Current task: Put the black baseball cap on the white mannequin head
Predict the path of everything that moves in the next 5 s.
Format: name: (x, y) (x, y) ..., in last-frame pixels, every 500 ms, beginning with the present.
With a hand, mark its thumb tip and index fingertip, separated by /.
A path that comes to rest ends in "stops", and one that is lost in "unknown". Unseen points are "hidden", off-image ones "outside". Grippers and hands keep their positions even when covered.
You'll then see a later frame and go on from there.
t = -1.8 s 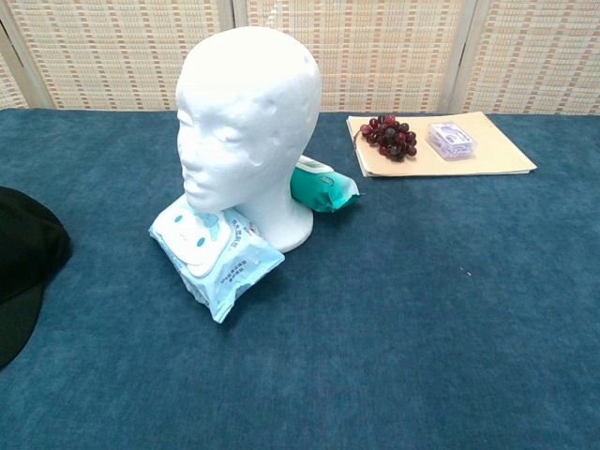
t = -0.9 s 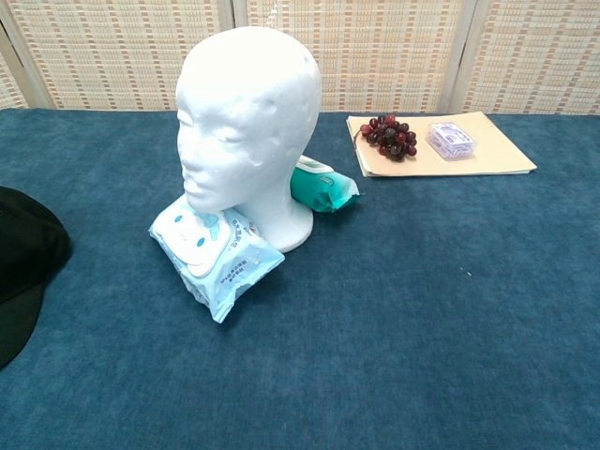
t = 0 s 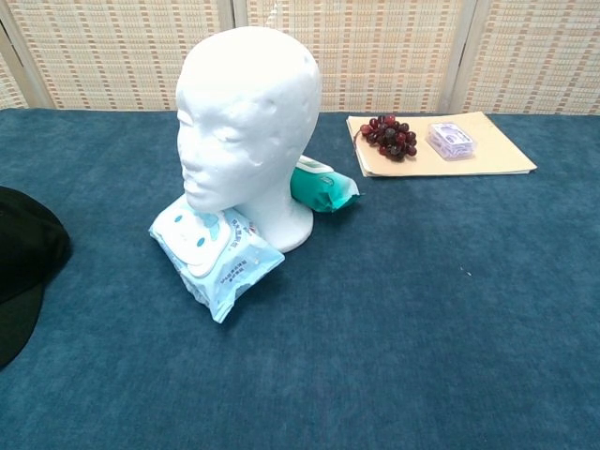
black baseball cap: (19, 267) (19, 267) (19, 267) (19, 264) (16, 244) (12, 217) (11, 206) stops

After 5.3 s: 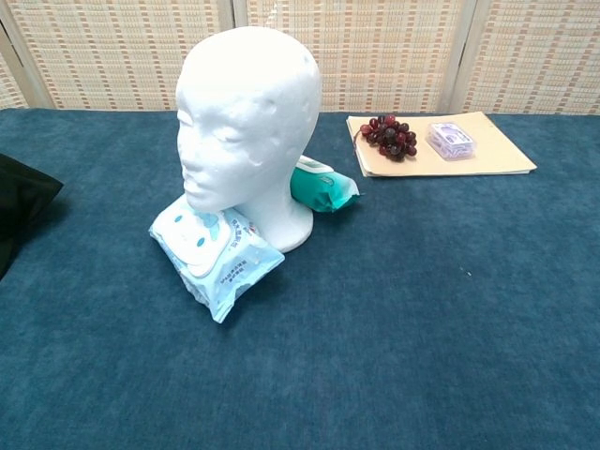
black baseball cap: (11, 204) (11, 204) (11, 204) (11, 203) (9, 190) (6, 172) (6, 169) (8, 168) (8, 168) (6, 164) (2, 158)

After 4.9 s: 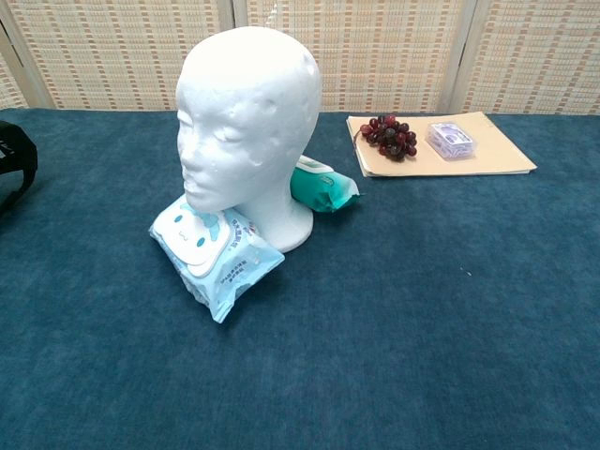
black baseball cap: (2, 159) (3, 150) (5, 103) (12, 64) (40, 33) (91, 13) (159, 11) (216, 10) (247, 8) (260, 8) (263, 14)

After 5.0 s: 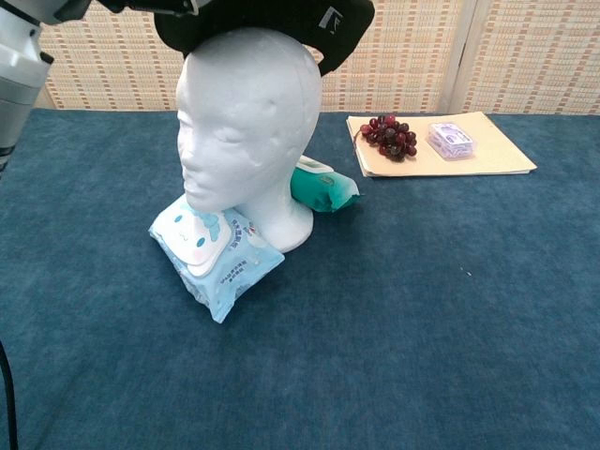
black baseball cap: (263, 14) (264, 21) (251, 37) (245, 67) (244, 91) (243, 94) stops
five-fingered robot hand: outside (254, 22)/(257, 2) (241, 65)/(245, 45) (239, 116)/(241, 100) (236, 162)/(250, 130) (223, 181)/(278, 86) (211, 203)/(264, 78) (179, 213)/(224, 76) (114, 211)/(145, 68) (59, 208)/(79, 64) outside

